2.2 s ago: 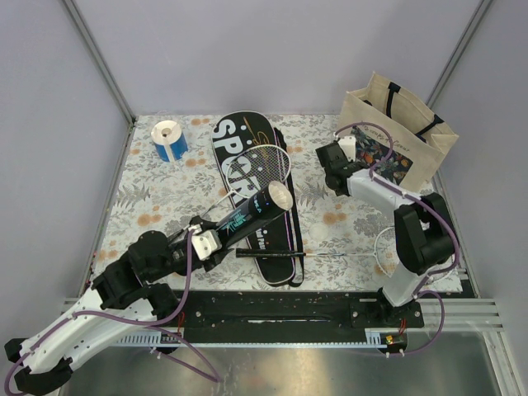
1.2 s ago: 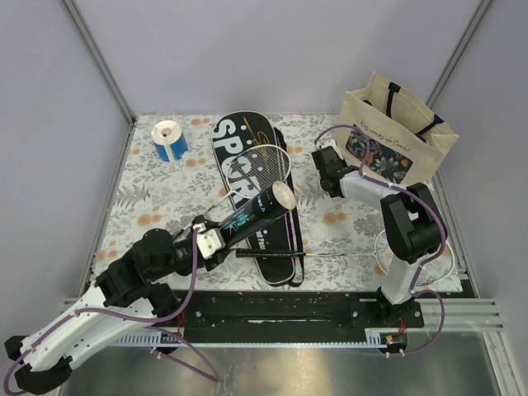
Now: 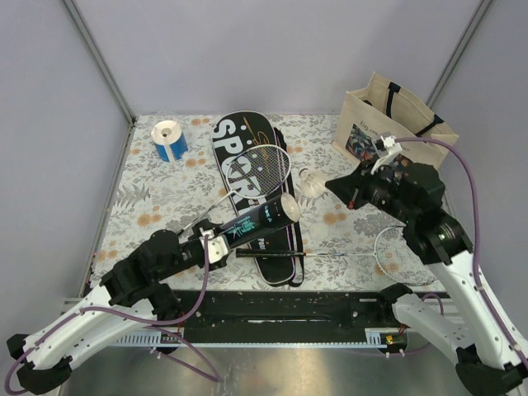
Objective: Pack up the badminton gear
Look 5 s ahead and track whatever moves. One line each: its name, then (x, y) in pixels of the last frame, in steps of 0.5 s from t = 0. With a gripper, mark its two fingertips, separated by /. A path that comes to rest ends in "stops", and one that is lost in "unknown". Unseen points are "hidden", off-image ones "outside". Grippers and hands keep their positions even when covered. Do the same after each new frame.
black shuttlecock tube: (230, 235) (231, 238) (230, 242) (238, 239) stops
white shuttlecock: (312, 182) (310, 219) (308, 237) (307, 232) (302, 226) (296, 221) (297, 221) (298, 222) (298, 225) (294, 226) hidden
robot's left gripper: (224, 226)/(233, 248) (227, 227)/(234, 249) (231, 229)/(236, 252) (236, 228)/(240, 251) (238, 226)/(242, 249) (232, 226)/(237, 248) (229, 228)/(235, 250) (234, 226)/(239, 248) (235, 227)/(239, 250) stops
robot's right gripper: (327, 182)/(327, 182) (329, 217)/(329, 217) (323, 228)/(323, 228) (319, 227)/(319, 227) (317, 218)/(317, 218) (308, 211)/(308, 211) (305, 213)/(310, 212) (320, 224)/(327, 219) (307, 229)/(311, 223) (303, 226)/(303, 226) (293, 225)/(293, 225)

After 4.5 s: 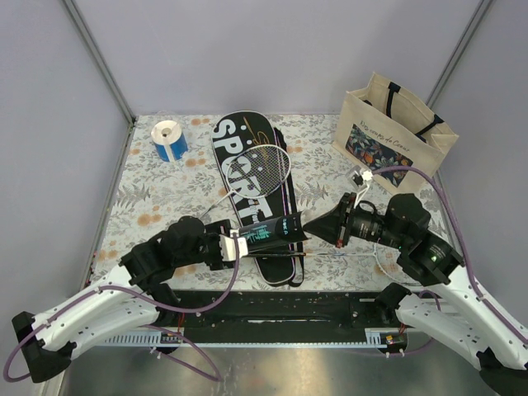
black shuttlecock tube: (239, 238) (239, 237) (239, 237) (239, 235) (235, 233) (229, 229) (229, 229) (229, 229) (231, 231) (234, 235) (237, 238)
translucent tube lid: hidden hidden hidden hidden (318, 231) (318, 231) (318, 231) (318, 229) (327, 210) (317, 210) (304, 220)
robot's left gripper: (233, 231)/(238, 254) (232, 231)/(237, 253) (232, 231)/(237, 253) (234, 227)/(240, 249) (225, 223)/(234, 245) (221, 221)/(232, 243) (221, 221)/(232, 243) (222, 222)/(232, 243) (224, 223)/(234, 245) (229, 228)/(236, 250) (230, 231)/(236, 254)
robot's right gripper: (302, 226)/(302, 226) (293, 225)/(293, 225) (288, 224)/(288, 224) (312, 216)/(319, 210) (324, 212)/(338, 211) (327, 229)/(338, 229) (326, 232)/(334, 233) (330, 230)/(330, 230) (342, 202)/(342, 202) (324, 208)/(324, 208) (307, 214)/(307, 214)

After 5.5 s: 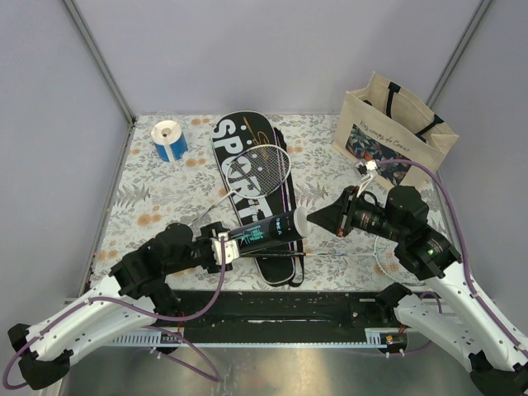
black shuttlecock tube: (239, 239) (239, 239) (239, 239) (237, 240) (235, 244) (241, 232) (247, 219) (257, 212) (267, 210) (289, 188) (319, 167)
translucent tube lid: (302, 222) (302, 223) (300, 223) (297, 220) (294, 213) (288, 191) (282, 168) (284, 151) (295, 145) (314, 124) (339, 147)
robot's left gripper: (230, 232)/(236, 254) (230, 233)/(236, 255) (230, 233)/(236, 255) (232, 236)/(237, 258) (226, 243)/(232, 264) (225, 241)/(232, 262) (238, 222)/(249, 243) (256, 220)/(266, 238) (262, 220)/(273, 237) (248, 215)/(264, 242) (217, 211)/(241, 232)
robot's right gripper: (308, 216)/(308, 216) (308, 217)/(308, 217) (302, 218)/(308, 215) (298, 215)/(304, 212) (292, 214)/(300, 212) (293, 210)/(303, 211) (313, 213)/(324, 200) (275, 214)/(283, 197) (257, 210)/(263, 201) (281, 187)/(293, 179) (315, 164)/(337, 159)

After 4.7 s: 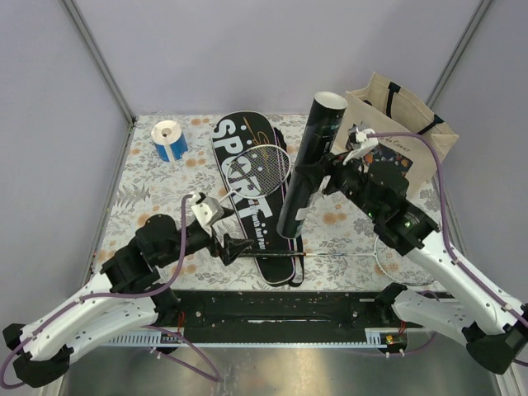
black shuttlecock tube: (310, 166) (327, 169) (334, 173) (339, 175) (340, 175) (340, 176) (340, 176) (340, 176) (338, 174) stops
translucent tube lid: (330, 101) (348, 191) (357, 224) (363, 222) (365, 223) hidden hidden hidden (359, 218) (359, 218) hidden
white racket with black grip: (346, 254) (346, 254) (346, 254) (346, 254) (346, 254) (346, 254) (346, 254) (342, 253) (338, 248) (339, 240) (346, 224)
robot's left gripper: (235, 212)/(253, 238) (212, 216)/(237, 235) (204, 215)/(230, 232) (213, 220)/(237, 238) (241, 235)/(250, 256) (269, 245)/(270, 265) (274, 249)/(276, 265) (273, 259)/(274, 266) (273, 256)/(275, 264) (276, 257)/(279, 264) (284, 251)/(287, 258)
robot's right gripper: (298, 166)/(317, 160) (322, 165)/(343, 159) (324, 164)/(342, 158) (321, 164)/(344, 157) (320, 179)/(343, 179) (332, 198)/(352, 197) (337, 202)/(356, 202) (341, 202)/(360, 204) (334, 222)/(344, 231) (330, 240)/(336, 255) (335, 231)/(335, 232)

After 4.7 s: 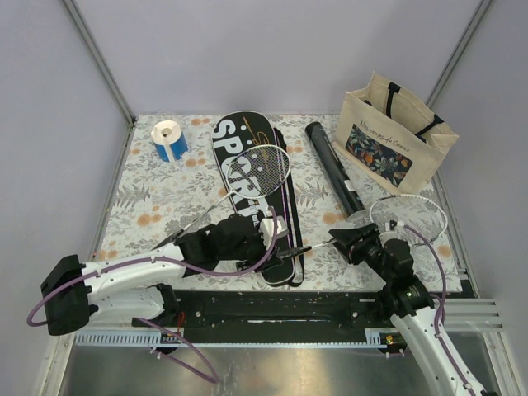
white racket with black grip: (342, 236) (350, 212) (352, 193) (333, 189) (323, 179) (320, 180) (318, 168) (320, 164) (327, 174) (336, 190) (337, 188)
robot's left gripper: (280, 254)/(283, 261) (280, 241)/(291, 268) (243, 200)/(270, 213) (266, 223)/(285, 232) (292, 248)/(304, 260) (299, 254)/(302, 256) (306, 245)/(309, 246) (283, 238)/(298, 242) (257, 216)/(279, 216) (266, 213)/(285, 212) (276, 220)/(288, 220)
robot's right gripper: (330, 231)/(331, 239) (340, 228)/(340, 229) (322, 215)/(323, 215) (315, 214)/(316, 214) (305, 191)/(306, 192) (300, 194)/(303, 197) (299, 197)/(299, 197) (299, 186)/(299, 186) (320, 211)/(320, 211) (329, 217)/(329, 217) (330, 217)/(330, 217)

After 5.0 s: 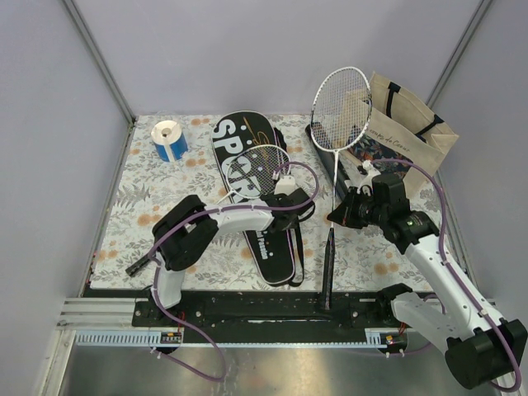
white racket with black grip: (337, 188) (332, 199) (324, 217) (318, 224) (306, 235) (298, 238) (293, 234) (288, 226) hidden hidden hidden
white racket with black grip: (209, 210) (208, 211) (208, 211) (208, 211) (206, 210) (205, 210) (205, 210) (203, 208) (200, 205) (196, 201) (196, 201)
black racket cover: (258, 196) (252, 200) (253, 204) (253, 205) (253, 207) (255, 209) (258, 212) (263, 216) (267, 214) stops
robot's left gripper: (277, 220)/(287, 220) (273, 225)/(273, 225) (269, 222)/(269, 222) (267, 221)/(267, 221) (266, 221)/(266, 221) (271, 224)/(271, 224) (275, 230)/(275, 230) (279, 236)/(279, 236) (278, 234)/(278, 234) (275, 231)/(278, 231) (248, 217)/(264, 218)
robot's right gripper: (330, 217)/(330, 217) (325, 224)/(325, 224) (318, 234)/(318, 234) (313, 240)/(313, 240) (304, 246)/(304, 246) (297, 250)/(297, 250) (290, 244)/(290, 244) (280, 230)/(280, 230) (268, 222)/(268, 222) (264, 212)/(267, 214) (277, 211)/(287, 216)

